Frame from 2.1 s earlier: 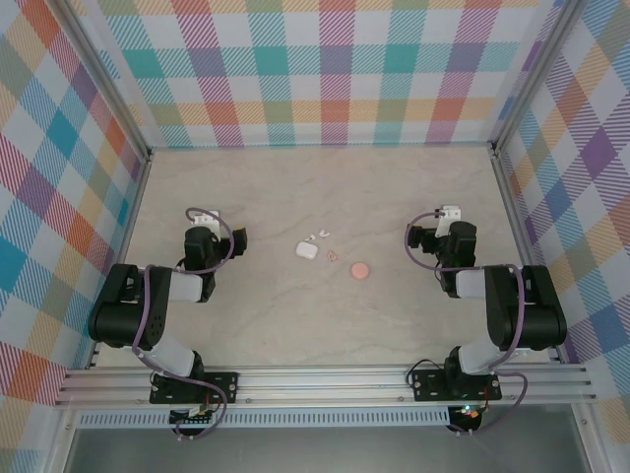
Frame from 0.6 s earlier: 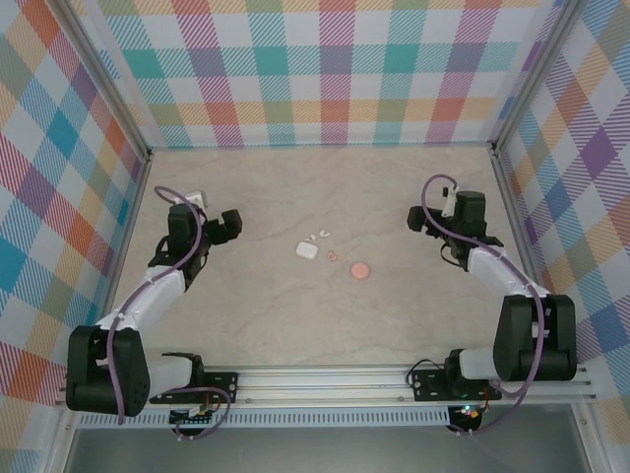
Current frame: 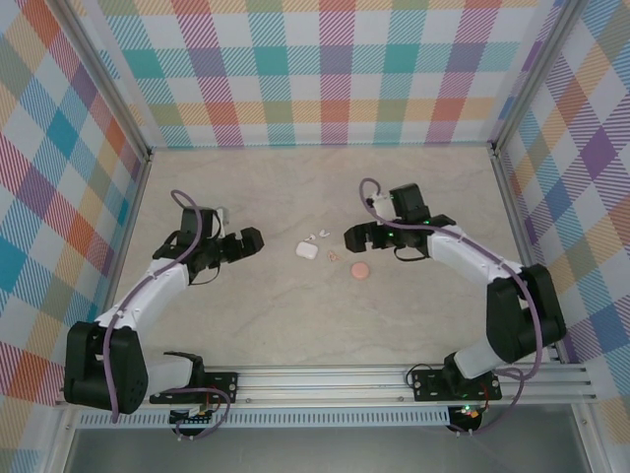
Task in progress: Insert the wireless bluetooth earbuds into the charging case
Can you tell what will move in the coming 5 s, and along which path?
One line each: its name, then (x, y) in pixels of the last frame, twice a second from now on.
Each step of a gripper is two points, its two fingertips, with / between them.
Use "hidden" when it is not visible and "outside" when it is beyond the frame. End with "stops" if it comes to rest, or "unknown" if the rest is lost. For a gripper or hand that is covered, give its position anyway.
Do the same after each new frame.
white charging case: (307, 250) (307, 250) (307, 250) hidden hidden (304, 250) (302, 253) (299, 255) (296, 256) stops
robot's left gripper: (231, 252)/(259, 241) (232, 258)/(261, 247) (231, 260)/(259, 248) (231, 260)/(259, 249) (234, 264)/(261, 253) (241, 268)/(265, 257) (246, 267)/(269, 256) (263, 260)/(278, 250) (270, 257)/(283, 246) (281, 256)/(292, 246) (287, 256)/(296, 247)
robot's right gripper: (347, 240)/(373, 234) (317, 252)/(332, 244) (307, 256)/(322, 245) (303, 260)/(318, 247) (304, 259)/(314, 248) (303, 262)/(313, 249) (304, 262)/(311, 251) (303, 266)/(309, 255) (299, 267)/(306, 256) stops

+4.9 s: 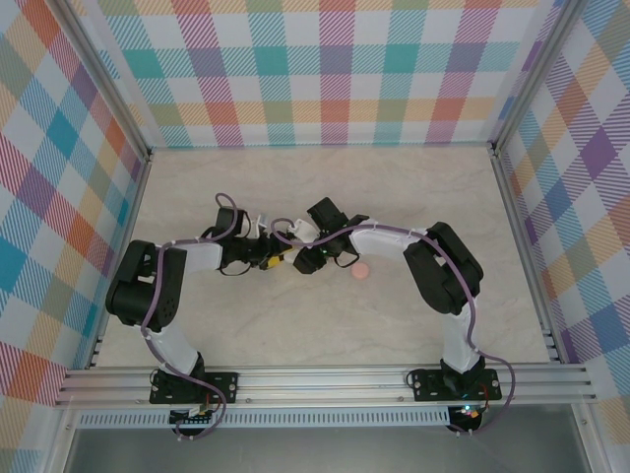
white charging case: (293, 256) (293, 254) (292, 242) (285, 210) (300, 209) (305, 210) (307, 210) (308, 212) (307, 214) stops
robot's left gripper: (286, 257)/(295, 248) (292, 254)/(296, 250) (287, 241)/(290, 239) (281, 209)/(284, 209) (295, 207)/(298, 209) (300, 209)/(303, 211) (302, 210)/(304, 212) (308, 214)/(312, 219) (309, 220)/(312, 225) stops
robot's right gripper: (296, 266)/(303, 256) (296, 263)/(303, 254) (305, 254)/(317, 242) (323, 223)/(334, 217) (317, 217)/(322, 213) (310, 217)/(313, 213) (311, 217)/(312, 215) (313, 220)/(314, 218) (314, 223)/(315, 221) stops

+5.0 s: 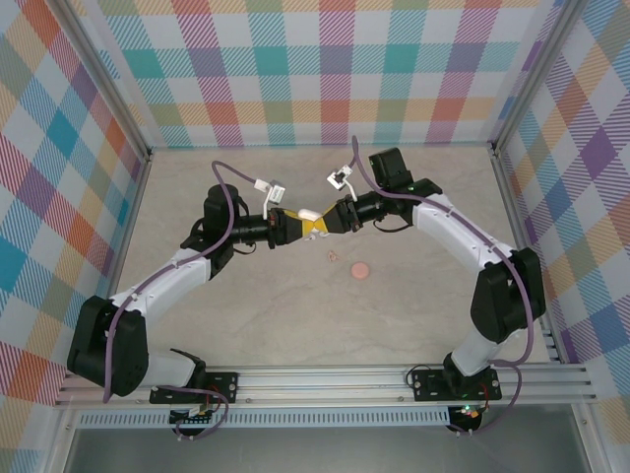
white charging case: (309, 218) (312, 226) (313, 226) (314, 227) (319, 229) (320, 227) (311, 230) (303, 235) stops
robot's left gripper: (310, 223)/(312, 225) (315, 228)/(317, 233) (316, 227)/(318, 233) (317, 228)/(319, 234) (320, 234)/(322, 240) (319, 231)/(321, 237) (311, 233)/(313, 239) (303, 238)/(305, 244) stops
robot's right gripper: (315, 227)/(317, 223) (317, 227)/(322, 220) (318, 230)/(325, 220) (320, 229)/(329, 218) (324, 220)/(336, 209) (340, 209)/(356, 201) (339, 217)/(354, 215) (322, 223)/(333, 221) (318, 230)/(330, 228) (325, 232)/(335, 230) (335, 229)/(347, 228)

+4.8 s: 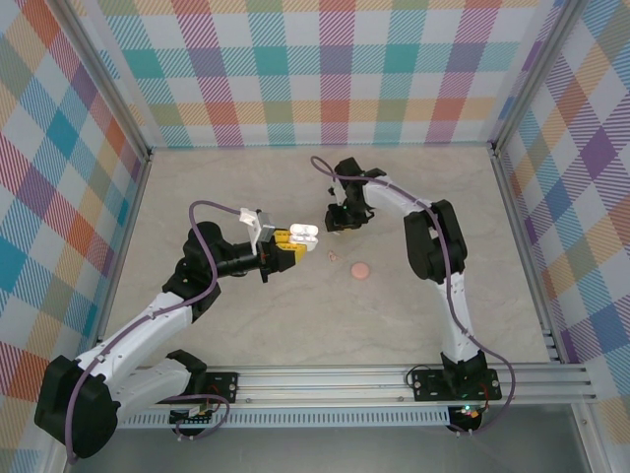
white charging case: (303, 237) (303, 237) (303, 237) (303, 237) (303, 237) (302, 234) (301, 230) (300, 226) (302, 221) (306, 216) (310, 211)
white earbud: (336, 232) (337, 232) (339, 232) (340, 232) (342, 232) (343, 224) (344, 213) (345, 202) (341, 193) (324, 198) (310, 204)
robot's left gripper: (303, 241)/(305, 247) (303, 241)/(305, 247) (303, 241)/(305, 247) (303, 241)/(305, 247) (303, 241)/(305, 247) (302, 237)/(305, 243) (300, 233)/(304, 238) (300, 230)/(304, 234) (302, 225)/(305, 230) (306, 221)/(309, 226) (313, 214)/(316, 219)
robot's right gripper: (332, 229)/(342, 228) (335, 230)/(346, 229) (333, 229)/(343, 227) (335, 230)/(342, 228) (337, 228)/(343, 228) (346, 223)/(350, 224) (344, 208)/(347, 209) (344, 196)/(347, 197) (341, 185)/(344, 186) (320, 191)/(322, 189) (309, 196)/(311, 193)

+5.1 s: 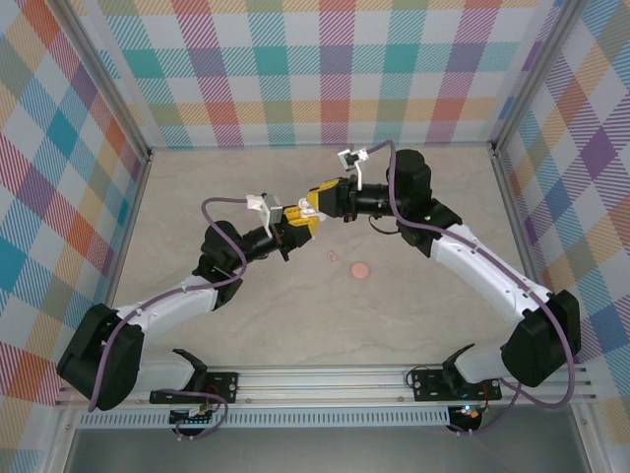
robot's left gripper: (314, 213)/(317, 219) (317, 209)/(320, 215) (318, 210)/(322, 216) (318, 209)/(321, 214) (317, 208)/(321, 214) (318, 208)/(321, 214) (317, 208)/(321, 214) (317, 208)/(321, 214) (317, 207)/(320, 212) (315, 202)/(319, 208) (318, 199)/(322, 204)

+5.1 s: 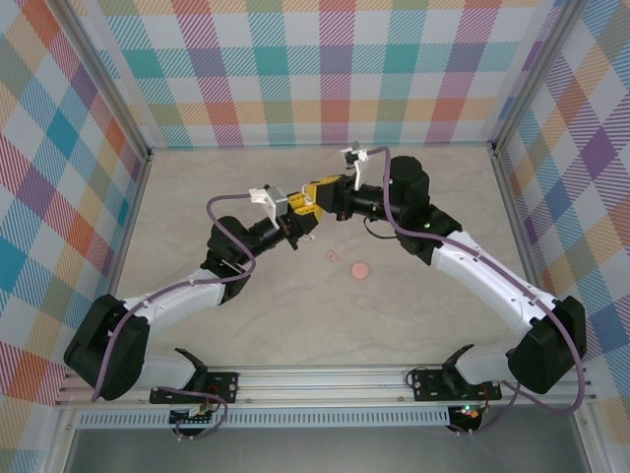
robot's right gripper: (308, 189)/(310, 187) (306, 189)/(309, 187) (305, 188)/(308, 186) (305, 188)/(309, 185) (305, 190)/(311, 186) (306, 191)/(312, 186) (309, 195)/(317, 189) (310, 203)/(321, 194) (315, 202)/(326, 194) (319, 202)/(328, 196) (315, 207)/(320, 202)

